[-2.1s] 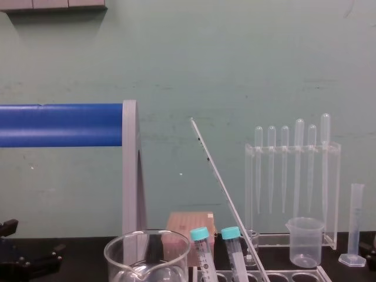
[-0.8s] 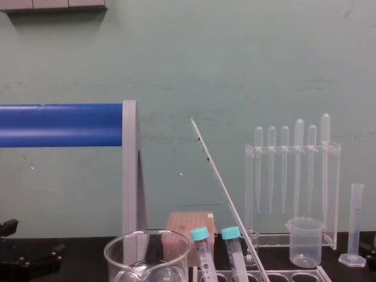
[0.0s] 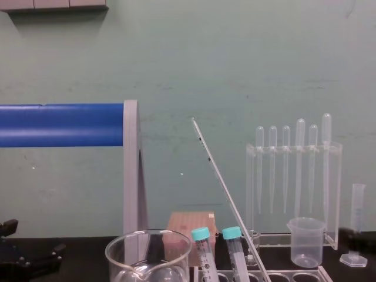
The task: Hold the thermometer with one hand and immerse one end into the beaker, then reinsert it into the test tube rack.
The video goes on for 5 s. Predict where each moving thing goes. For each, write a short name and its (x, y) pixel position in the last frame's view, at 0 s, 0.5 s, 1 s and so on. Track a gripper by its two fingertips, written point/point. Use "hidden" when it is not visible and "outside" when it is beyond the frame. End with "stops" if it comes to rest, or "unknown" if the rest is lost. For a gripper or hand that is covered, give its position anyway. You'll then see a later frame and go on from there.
glass thermometer: (243, 228) (243, 228) (243, 228) (243, 228) (243, 228) (242, 228) (241, 228) (240, 227) (220, 180) (195, 121) (170, 62)
right black gripper: (341, 236)/(370, 230) (265, 185)/(294, 173) (205, 182)/(238, 169) (183, 174)/(215, 165) (184, 177)/(218, 169) (190, 177)/(217, 170) (196, 176)/(215, 170) (203, 175)/(213, 171) outside outside outside

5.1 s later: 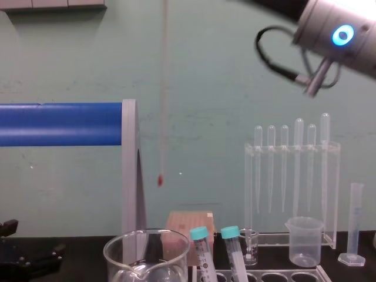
glass thermometer: (164, 50) (152, 116) (145, 170) (147, 194) (147, 197) (146, 198) (145, 199) (145, 200) (145, 201) stops
right black gripper: outside outside (128, 107)/(136, 106) (128, 135)/(137, 133) (127, 138)/(136, 136) (125, 138)/(135, 137) (125, 140)/(134, 138) (124, 141)/(133, 140) stops

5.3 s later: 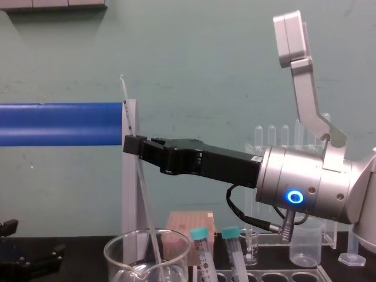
glass thermometer: (147, 203) (146, 205) (145, 206) (146, 205) (147, 204) (149, 203) (149, 122) (203, 133) (258, 143) (286, 158) (274, 177)
right black gripper: (126, 144)/(135, 142) (125, 146)/(134, 144) (124, 147)/(133, 145) (125, 147)/(134, 145) (126, 146)/(136, 144) (128, 145)/(137, 143) (132, 55)/(140, 54) (188, 63)/(198, 62) (245, 71)/(256, 69) (272, 87)/(285, 84) (257, 113)/(269, 110)

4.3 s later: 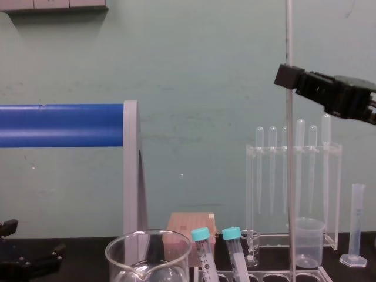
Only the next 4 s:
glass thermometer: (291, 150) (279, 170) (267, 189) (256, 209) (244, 217) (233, 226) stops
right black gripper: (278, 76)/(291, 73) (263, 103)/(275, 100) (248, 129)/(259, 126) (233, 156)/(243, 153) (228, 160)/(241, 153) (223, 164)/(238, 154) (234, 155)/(262, 142) (357, 224)/(375, 221) (355, 249)/(375, 241)

